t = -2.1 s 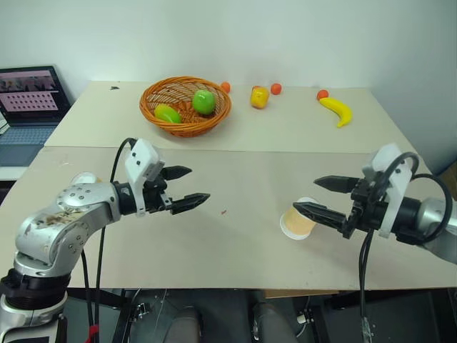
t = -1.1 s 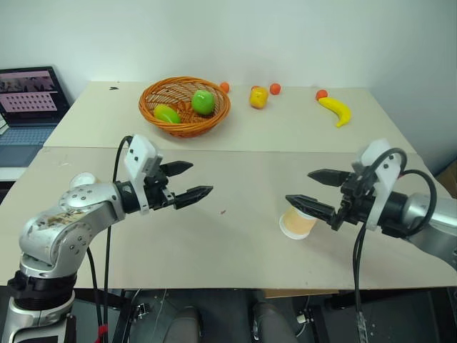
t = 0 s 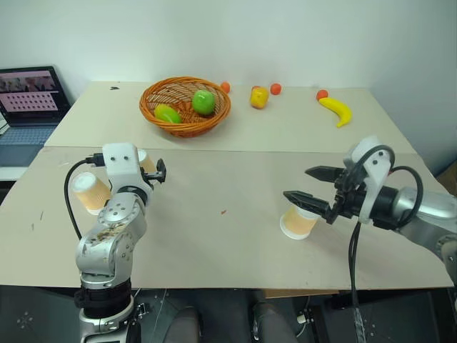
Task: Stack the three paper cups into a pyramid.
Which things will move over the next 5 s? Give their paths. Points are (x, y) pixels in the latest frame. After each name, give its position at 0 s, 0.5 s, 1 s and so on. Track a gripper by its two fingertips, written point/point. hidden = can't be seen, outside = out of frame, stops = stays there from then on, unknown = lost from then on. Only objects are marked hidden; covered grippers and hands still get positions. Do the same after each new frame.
tan paper cup: (141, 168) (141, 168) (141, 168) (142, 166) (143, 166) (144, 166) (144, 166) (182, 162) (228, 177) (240, 207) (240, 207)
left gripper: (124, 157)/(161, 159) (123, 157)/(159, 157) (121, 155)/(157, 154) (122, 149)/(154, 147) (121, 150)/(153, 148) (120, 152)/(156, 150) (124, 155)/(155, 153) (167, 149)/(191, 152) (220, 160)/(239, 173) (239, 182)/(253, 206) (235, 160)/(251, 183)
right gripper: (305, 171)/(283, 193) (304, 160)/(282, 182) (306, 152)/(283, 174) (308, 150)/(284, 171) (310, 151)/(285, 173) (310, 151)/(285, 173) (311, 151)/(286, 172) (311, 151)/(286, 173) (311, 154)/(285, 175) stops

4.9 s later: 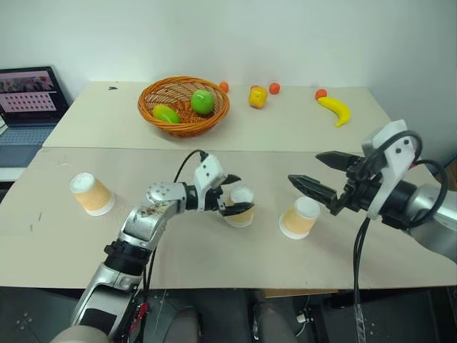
tan paper cup: (93, 194) (93, 194) hidden (93, 194) (93, 193) (92, 193) (92, 192) (91, 191) (99, 191) (157, 200) (197, 203)
left gripper: (241, 179)/(255, 204) (208, 86)/(236, 100) (91, 126)/(141, 126) (49, 170)/(96, 163) (50, 195)/(91, 186) (63, 190)/(102, 183) (70, 187)/(106, 181) (65, 179)/(97, 171) (80, 180)/(104, 174) (151, 182)/(167, 193) (199, 181)/(211, 203)
right gripper: (315, 156)/(288, 177) (310, 156)/(284, 177) (296, 155)/(273, 177) (282, 159)/(264, 181) (278, 155)/(262, 178) (281, 152)/(264, 176) (284, 151)/(267, 174) (286, 151)/(268, 174) (287, 152)/(267, 174) (290, 152)/(269, 175) (294, 152)/(272, 174)

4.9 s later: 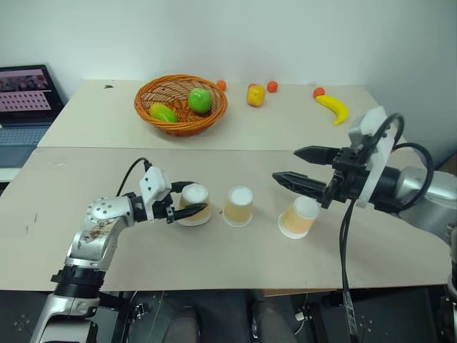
tan paper cup: (194, 204) (207, 200) (211, 201) (211, 205) (211, 205) (207, 206) stops
tan paper cup: (300, 219) (300, 219) (300, 219) (300, 219) (300, 219) (296, 218) (295, 217) (295, 217) (294, 217) (293, 214) (296, 188)
left gripper: (196, 182)/(208, 204) (209, 178)/(220, 199) (213, 177)/(226, 200) (216, 171)/(227, 197) (213, 134)/(222, 165) (224, 137)/(227, 172) (229, 141)/(232, 177) (227, 140)/(231, 175) (225, 140)/(231, 175) (224, 143)/(230, 177) (222, 144)/(228, 179)
right gripper: (293, 152)/(272, 174) (297, 152)/(274, 174) (299, 152)/(275, 174) (305, 153)/(281, 175) (328, 156)/(302, 178) (366, 191)/(338, 207) (348, 218)/(321, 227) (320, 215)/(297, 226) (311, 203)/(289, 217) (307, 197)/(287, 210) (309, 168)/(289, 182)

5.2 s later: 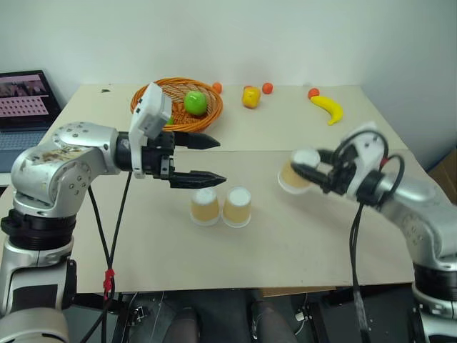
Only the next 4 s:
tan paper cup: (298, 171) (256, 146) (229, 162) (226, 178) (221, 174) (221, 178) stops
left gripper: (221, 144)/(227, 179) (189, 169)/(197, 198) (193, 174)/(201, 205) (201, 170)/(207, 201) (201, 170)/(208, 201) (201, 168)/(208, 198) (201, 165)/(208, 196) (196, 164)/(205, 193) (169, 164)/(184, 188)
right gripper: (311, 151)/(291, 164) (267, 120)/(247, 138) (236, 135)/(218, 153) (231, 152)/(214, 171) (226, 149)/(208, 169) (226, 152)/(206, 173) (233, 137)/(210, 158) (274, 92)/(248, 109) (329, 171)/(308, 193)

